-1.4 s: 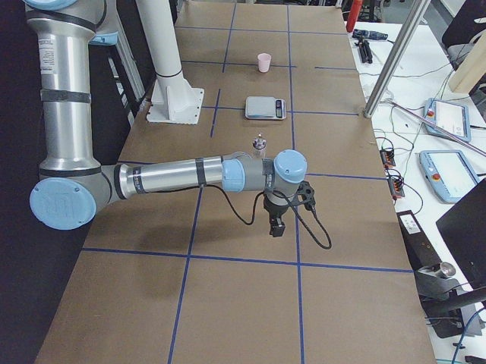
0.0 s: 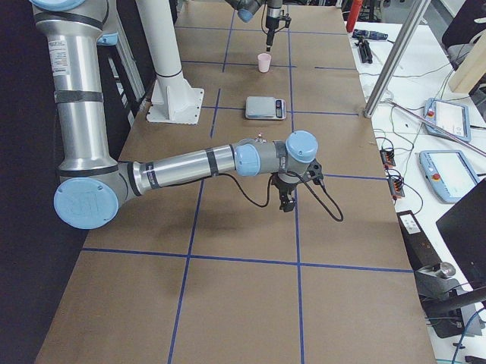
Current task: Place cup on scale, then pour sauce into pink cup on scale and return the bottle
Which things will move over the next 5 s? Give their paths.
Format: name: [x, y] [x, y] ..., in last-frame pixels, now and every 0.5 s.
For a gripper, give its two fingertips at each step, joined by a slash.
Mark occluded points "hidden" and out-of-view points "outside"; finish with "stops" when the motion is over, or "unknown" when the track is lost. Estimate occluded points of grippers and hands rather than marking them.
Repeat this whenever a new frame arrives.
pink cup: [264, 62] [265, 62] [265, 63] [265, 68] [265, 79] [264, 90] [264, 96] stops
robot's left gripper: [270, 47]/[268, 53] [267, 53]/[264, 58] [263, 60]/[262, 62] [270, 61]/[270, 61] [270, 72]/[270, 73] [262, 88]/[263, 89] [263, 93]/[263, 93] [261, 93]/[262, 96] [262, 79]/[263, 82] [272, 67]/[274, 70] [278, 63]/[280, 65]
robot's right gripper: [274, 185]/[282, 207] [274, 186]/[281, 209] [273, 187]/[281, 210] [273, 188]/[281, 210] [273, 187]/[281, 209] [273, 186]/[281, 208] [273, 185]/[281, 208] [274, 185]/[282, 207] [273, 177]/[283, 199] [260, 168]/[268, 188] [240, 156]/[244, 175]

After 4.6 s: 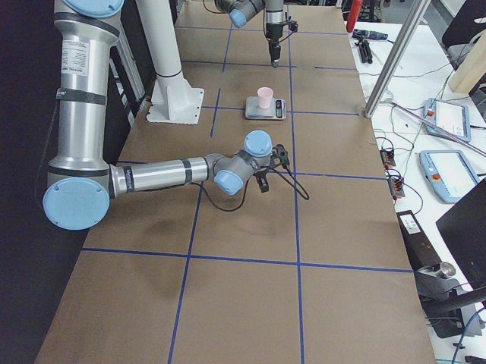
robot's left gripper: [273, 66]/[275, 69] [279, 61]/[281, 64] [286, 53]/[287, 56] [288, 48]/[290, 51] [291, 45]/[293, 48] stops
robot's right gripper: [256, 167]/[263, 187] [238, 153]/[242, 172] [239, 150]/[242, 167] [246, 148]/[247, 164] [248, 150]/[249, 166] [251, 151]/[251, 167] [254, 152]/[254, 167] [256, 153]/[256, 168] [258, 151]/[258, 167] stops

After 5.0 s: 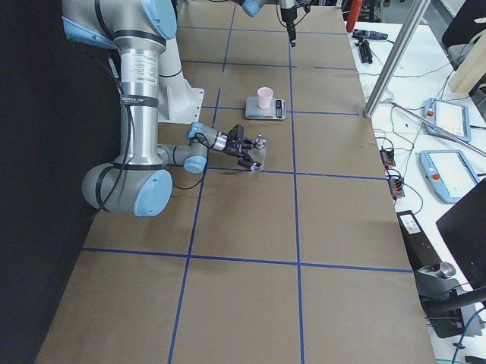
clear glass sauce bottle: [258, 154] [260, 152] [262, 149] [265, 139] [265, 127] [265, 117] [268, 110] [270, 103] stops
robot's left gripper: [292, 44]/[293, 48] [292, 44]/[293, 48] [293, 43]/[294, 47] [293, 42]/[294, 46] [293, 42]/[294, 46] [292, 37]/[291, 41] [291, 26]/[289, 31] [291, 19]/[287, 27] stops
robot's right gripper: [261, 152]/[261, 165] [263, 153]/[263, 164] [266, 149]/[266, 160] [269, 141]/[269, 150] [269, 128]/[270, 137] [266, 122]/[270, 128] [269, 113]/[273, 114] [272, 112]/[277, 110] [271, 113]/[277, 107] [271, 113]/[277, 105] [272, 113]/[279, 104]

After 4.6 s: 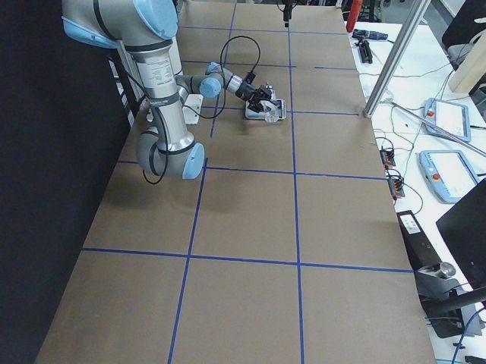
clear glass sauce bottle: [270, 105] [272, 105] [273, 104] [274, 102] [275, 100] [276, 99] [276, 98] [275, 100] [274, 103] [272, 106] [270, 107]
robot's right gripper: [271, 113]/[277, 105] [273, 112]/[279, 103] [275, 112]/[281, 101] [276, 110]/[282, 98] [277, 109]/[283, 96] [277, 108]/[283, 96] [278, 106]/[284, 93] [278, 105]/[284, 91] [278, 109]/[284, 97] [275, 114]/[280, 105] [270, 114]/[273, 110]

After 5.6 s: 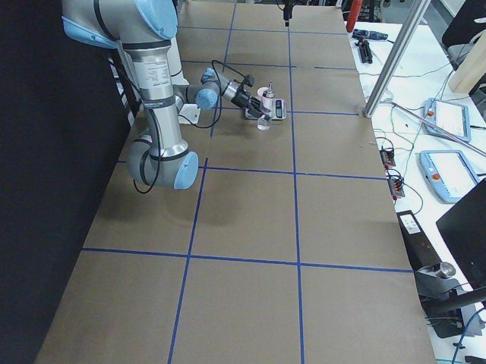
clear glass sauce bottle: [267, 108] [265, 128] [265, 138] [266, 147] [266, 151] stops
robot's right gripper: [269, 114]/[270, 119] [270, 129]/[268, 138] [271, 145]/[268, 156] [271, 150]/[268, 160] [270, 151]/[268, 162] [270, 152]/[268, 162] [269, 151]/[266, 165] [269, 149]/[265, 164] [263, 146]/[260, 161] [255, 147]/[252, 163] [243, 160]/[241, 176]

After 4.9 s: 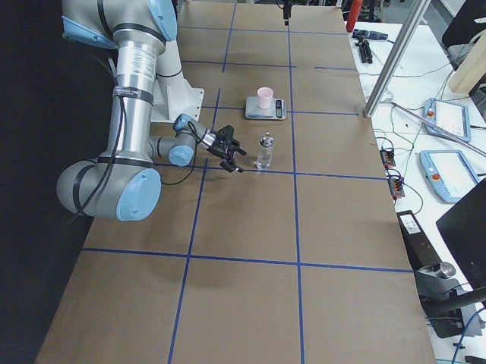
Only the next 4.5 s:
robot's left gripper: [289, 19]/[286, 27] [288, 20]/[286, 27] [289, 14]/[287, 21] outside/[283, 3] outside/[284, 2] outside/[285, 4] outside/[284, 4] outside/[284, 2] outside outside
robot's right gripper: [246, 156]/[243, 171] [239, 170]/[236, 187] [245, 178]/[244, 195] [259, 191]/[259, 210] [272, 214]/[273, 237] [265, 228]/[266, 254] [254, 225]/[257, 252] [252, 227]/[255, 254] [258, 234]/[262, 261] [262, 229]/[265, 256]

